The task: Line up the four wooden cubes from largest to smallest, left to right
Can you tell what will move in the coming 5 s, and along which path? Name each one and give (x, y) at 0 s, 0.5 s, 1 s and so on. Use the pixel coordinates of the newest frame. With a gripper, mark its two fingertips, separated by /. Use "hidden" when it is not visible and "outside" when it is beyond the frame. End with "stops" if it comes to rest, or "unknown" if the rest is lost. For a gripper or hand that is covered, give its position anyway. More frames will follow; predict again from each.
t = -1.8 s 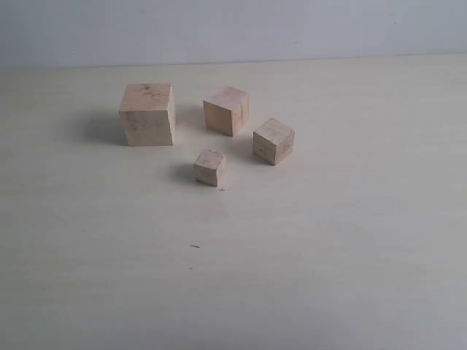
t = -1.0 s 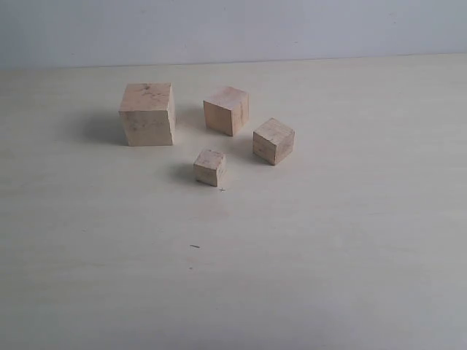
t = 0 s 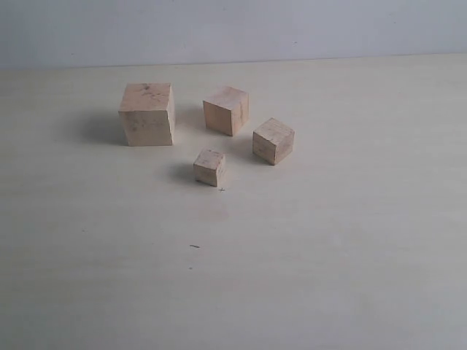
largest wooden cube: (147, 114) (147, 114) (147, 114) (147, 114) (143, 117) (139, 124) (139, 163) (139, 203) (130, 204) (123, 203) (122, 203)
robot's right gripper: outside (221, 59)/(221, 59) (166, 103)/(181, 83) (154, 102)/(181, 66) (145, 118)/(169, 83) (143, 130)/(158, 98) (134, 94)/(149, 63) (114, 213)/(125, 171) (99, 219)/(116, 176) (89, 224)/(112, 175) (73, 83)/(110, 20)

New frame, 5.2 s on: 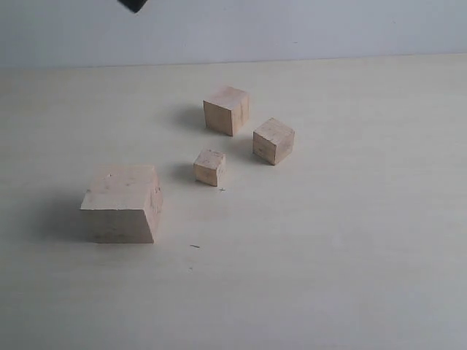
second-largest wooden cube: (226, 111) (226, 111) (226, 111) (198, 78) (177, 92) (192, 198) (179, 207) (173, 206) stops
robot's right gripper: (125, 7)/outside (211, 79)/(255, 48) (214, 124)/(250, 93) (215, 83)/(240, 61) (179, 136)/(199, 108) (191, 227)/(199, 188) (186, 227)/(192, 189) (181, 229)/(186, 190) (180, 228)/(186, 189) (194, 94)/(222, 37) (291, 80)/(337, 47)

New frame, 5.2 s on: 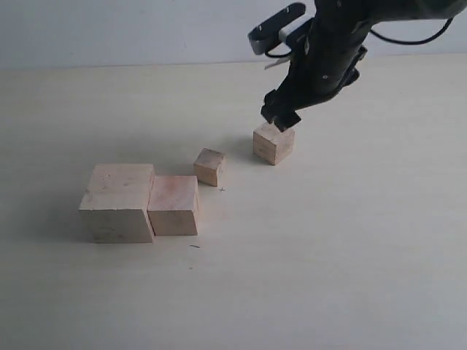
largest wooden cube: (120, 203) (120, 203) (120, 203) (120, 203) (115, 203) (109, 203) stops
second-largest wooden cube: (173, 206) (173, 206) (173, 206) (173, 206) (169, 206) (163, 206) stops
second-smallest wooden cube: (274, 141) (275, 139) (271, 155) (243, 196) (218, 208) (204, 204) stops
robot's right gripper: (281, 121)/(323, 92) (269, 150)/(294, 132) (279, 126)/(302, 101) (241, 219)/(248, 187) (222, 223)/(227, 190) (212, 227)/(216, 194) (212, 226)/(215, 193) (187, 100)/(219, 48) (206, 144)/(236, 112) (202, 160)/(230, 131) (212, 141)/(220, 133)

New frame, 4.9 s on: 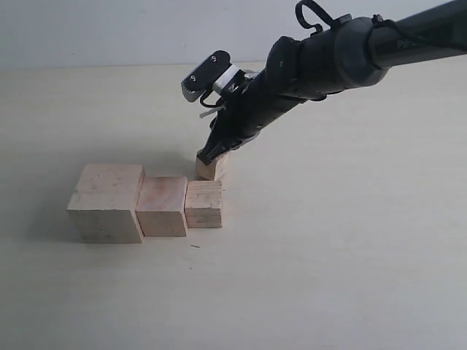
smallest wooden cube: (212, 164) (215, 150) (218, 136) (222, 122) (267, 198) (239, 208) (235, 207) stops
robot's right gripper: (214, 144)/(220, 138) (196, 144)/(229, 120) (195, 172)/(226, 145) (216, 132)/(232, 110) (269, 210)/(277, 182) (241, 225)/(246, 198) (236, 224)/(238, 196) (235, 223)/(236, 195) (234, 231)/(235, 180) (297, 122)/(313, 105) (426, 138)/(427, 138)

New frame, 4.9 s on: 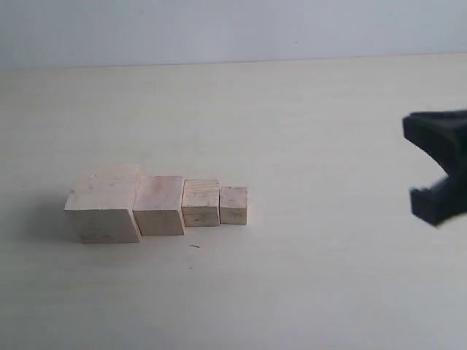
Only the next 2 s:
robot's right gripper: (396, 121)/(397, 120) outside outside outside outside

